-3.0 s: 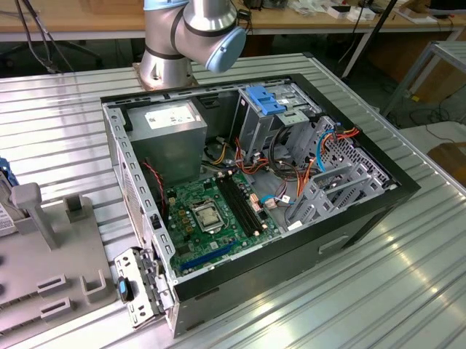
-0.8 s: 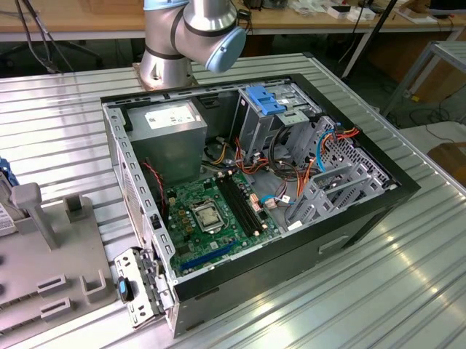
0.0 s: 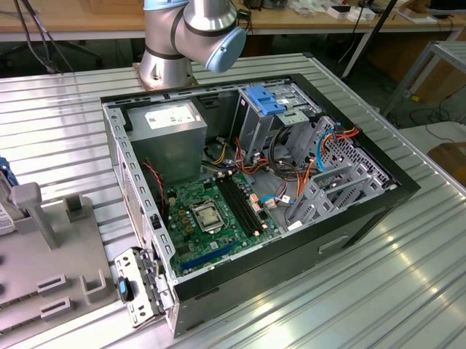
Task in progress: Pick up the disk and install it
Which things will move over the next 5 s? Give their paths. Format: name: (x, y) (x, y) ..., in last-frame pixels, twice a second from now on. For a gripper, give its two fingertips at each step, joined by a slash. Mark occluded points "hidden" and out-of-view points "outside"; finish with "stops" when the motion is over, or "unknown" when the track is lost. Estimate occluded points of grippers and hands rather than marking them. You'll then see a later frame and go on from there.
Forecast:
hard disk in blue caddy: (3, 198) (2, 193) (1, 188) (1, 186) (1, 184) (1, 182) (0, 181) (0, 180) stops

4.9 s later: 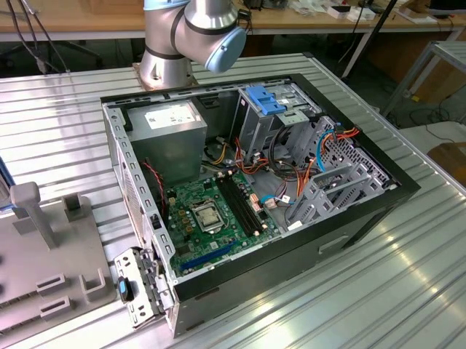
hard disk in blue caddy: (0, 177) (0, 176) (0, 174) (0, 172) (0, 168) (0, 164) (0, 161) (0, 156) (0, 153) hidden hidden

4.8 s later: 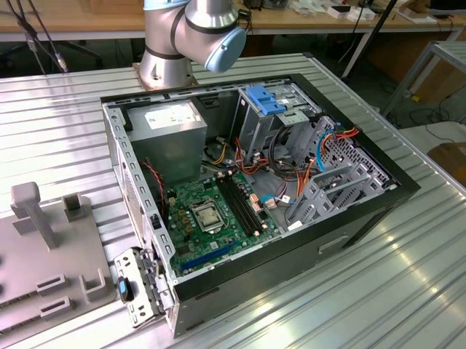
hard disk in blue caddy: hidden hidden hidden hidden hidden hidden hidden (0, 71) (2, 69) (4, 66) (7, 63)

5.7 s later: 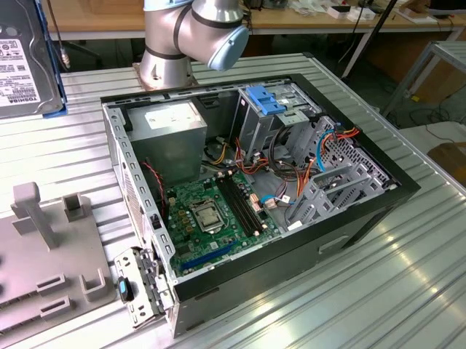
hard disk in blue caddy: (10, 58) (17, 57) (24, 56) (35, 55) (48, 54) (61, 54) (75, 53) (89, 52) (106, 51) (124, 50) (142, 48)
gripper: outside outside outside outside outside (12, 1)/(13, 14) (30, 1)/(33, 14) (54, 1)/(57, 14) (74, 2)/(78, 14) (89, 2)/(94, 14) (117, 2)/(124, 13)

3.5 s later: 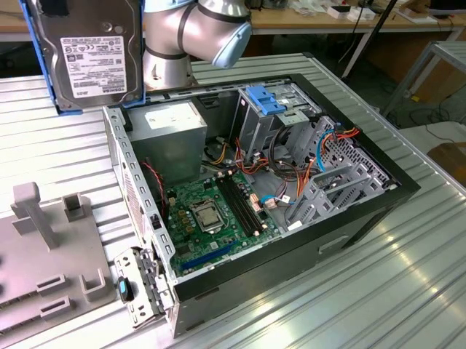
hard disk in blue caddy: (89, 52) (106, 51) (124, 50) (142, 48) (159, 47) (164, 48) (171, 50) (183, 51) (192, 53) (201, 55) (212, 58)
gripper: (54, 1)/(57, 14) (74, 2)/(78, 14) (89, 2)/(94, 14) (117, 2)/(124, 13) (134, 2)/(141, 13) (138, 5)/(145, 16) (141, 8)/(148, 20) (159, 10)/(167, 22) (168, 12)/(176, 23) (174, 17)/(183, 28) (192, 19)/(201, 31)

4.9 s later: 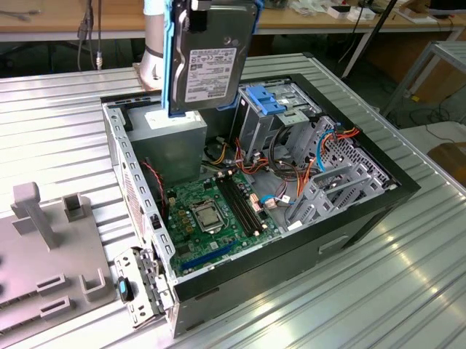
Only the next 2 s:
hard disk in blue caddy: (210, 57) (219, 59) (228, 61) (238, 63) (247, 65)
gripper: (189, 19)/(198, 30) (204, 20)/(214, 32) (215, 25)/(225, 37) (225, 30)/(235, 42) (233, 32)/(244, 44)

